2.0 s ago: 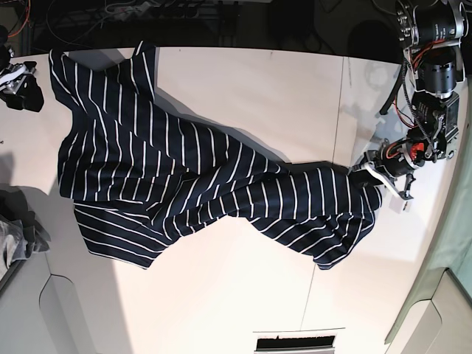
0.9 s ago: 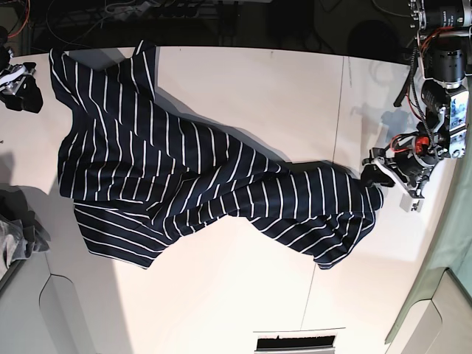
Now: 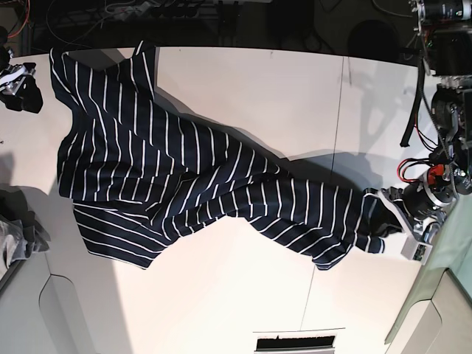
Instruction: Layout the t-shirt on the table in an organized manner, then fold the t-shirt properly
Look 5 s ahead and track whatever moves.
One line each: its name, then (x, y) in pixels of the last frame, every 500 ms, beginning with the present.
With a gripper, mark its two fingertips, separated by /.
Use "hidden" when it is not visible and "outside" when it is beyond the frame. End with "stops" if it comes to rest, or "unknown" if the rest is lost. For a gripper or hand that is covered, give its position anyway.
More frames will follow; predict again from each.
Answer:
navy striped t-shirt: (188, 174) (189, 176) (187, 176) (184, 176) (182, 176) (180, 176) (180, 177) (180, 177) (180, 177) (202, 186) (213, 191)
robot's left gripper: (367, 238)/(367, 238) (361, 258)/(360, 258) (342, 270)/(341, 270) (341, 301)/(340, 301) (341, 293)/(340, 293) (241, 270)/(240, 270) (277, 300)/(260, 293) (349, 242)/(333, 244) (322, 242)/(321, 242) (355, 273)/(354, 273) (358, 288)/(357, 287)
robot's right gripper: (34, 115)/(20, 113) (34, 116)/(19, 113) (33, 117)/(18, 115) (71, 124)/(71, 124) (119, 115)/(119, 115) (99, 112)/(99, 112) (99, 112)/(99, 112) (100, 115)/(100, 115) (100, 114)/(100, 114) (100, 114)/(100, 114) (100, 118)/(100, 119)

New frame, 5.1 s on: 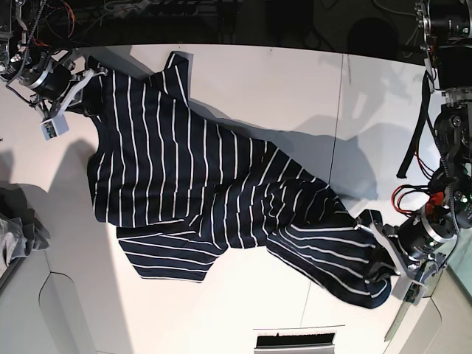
robot's left gripper: (359, 283)/(358, 283) (381, 221)/(365, 218) (401, 209)/(386, 209) (396, 184)/(381, 185) (401, 201)/(386, 202) (397, 200)/(383, 203) (384, 197)/(370, 201) stops
robot's right gripper: (99, 123)/(99, 123) (66, 145)/(50, 144) (97, 88)/(78, 89) (90, 96)/(73, 94) (115, 97)/(97, 98) (154, 83)/(133, 88) (149, 82)/(128, 87) (148, 85)/(127, 89) stops

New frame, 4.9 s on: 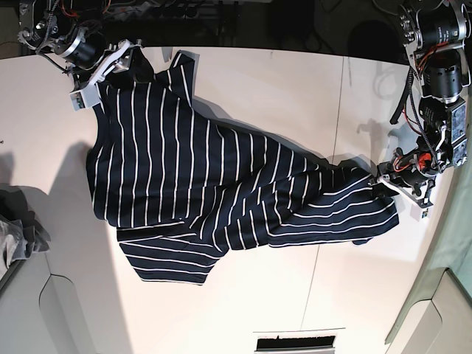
robot's right gripper: (148, 86)/(127, 90) (148, 88)/(127, 93) (96, 153)/(73, 155) (93, 156)/(71, 157) (110, 126)/(92, 129) (162, 87)/(142, 92) (135, 142)/(114, 146) (124, 154)/(124, 154) (150, 132)/(132, 137) (146, 99)/(128, 102) (145, 112)/(127, 115)

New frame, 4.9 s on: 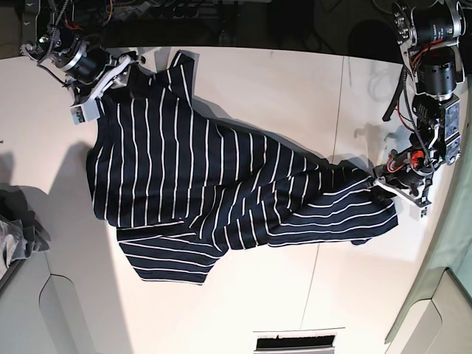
navy striped t-shirt: (215, 184) (215, 184) (215, 184) (215, 185) (211, 191) (207, 196) (208, 196) (209, 195) stops
robot's left gripper: (384, 201)/(370, 206) (383, 206)/(382, 206) (384, 207)/(383, 207) (384, 205)/(383, 206) (383, 221)/(382, 221) (411, 265)/(410, 265) (362, 267)/(343, 269) (405, 240)/(386, 244) (405, 213)/(387, 219) (376, 219)/(368, 222) (399, 236)/(398, 237)
robot's right gripper: (146, 103)/(128, 106) (118, 161)/(105, 163) (69, 136)/(69, 136) (139, 124)/(132, 126) (146, 123)/(141, 124) (116, 141)/(115, 142) (111, 143)/(110, 143) (118, 143)/(107, 146) (118, 141)/(108, 143) (119, 140)/(109, 142) (114, 141)/(113, 141)

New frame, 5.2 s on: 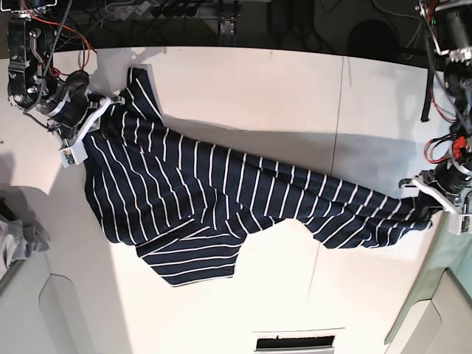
robot's left gripper: (415, 227)/(414, 227) (406, 230)/(405, 230) (384, 248)/(369, 251) (404, 204)/(388, 206) (384, 204)/(367, 204) (358, 199)/(357, 199) (385, 229)/(384, 228) (397, 203)/(396, 203) (398, 219)/(384, 220) (385, 218)/(369, 218) (367, 213)/(347, 211)
robot's right gripper: (113, 142)/(113, 142) (104, 148)/(103, 148) (109, 150)/(96, 154) (110, 151)/(97, 154) (110, 151)/(97, 154) (110, 150)/(97, 153) (109, 153)/(96, 156) (113, 154)/(100, 157) (130, 201)/(110, 205) (200, 192)/(179, 205) (244, 146)/(221, 171)

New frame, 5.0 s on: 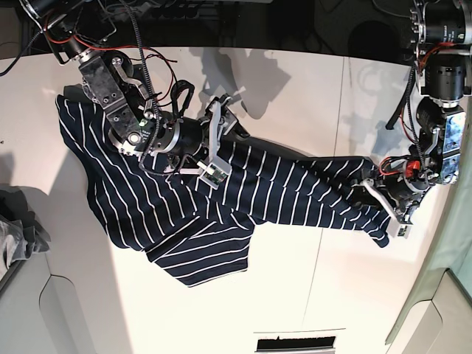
navy striped t-shirt: (215, 188) (215, 188) (215, 188) (213, 191) (210, 197) (206, 200) (195, 197) (192, 195) stops
robot's left gripper: (367, 213)/(347, 211) (358, 211)/(357, 211) (383, 207)/(362, 213) (356, 213)/(354, 213) (354, 276)/(352, 276) (337, 270)/(336, 270) (295, 259)/(294, 258) (286, 242)/(285, 241) (301, 239)/(297, 237) (345, 252)/(330, 246) (342, 230)/(321, 223)
robot's right gripper: (244, 146)/(221, 171) (243, 146)/(220, 171) (243, 145)/(220, 171) (243, 145)/(220, 171) (243, 145)/(220, 171) (273, 167)/(248, 192) (294, 221)/(267, 244) (316, 218)/(290, 241) (299, 231)/(298, 233) (289, 255)/(288, 257) (285, 262)/(283, 264)

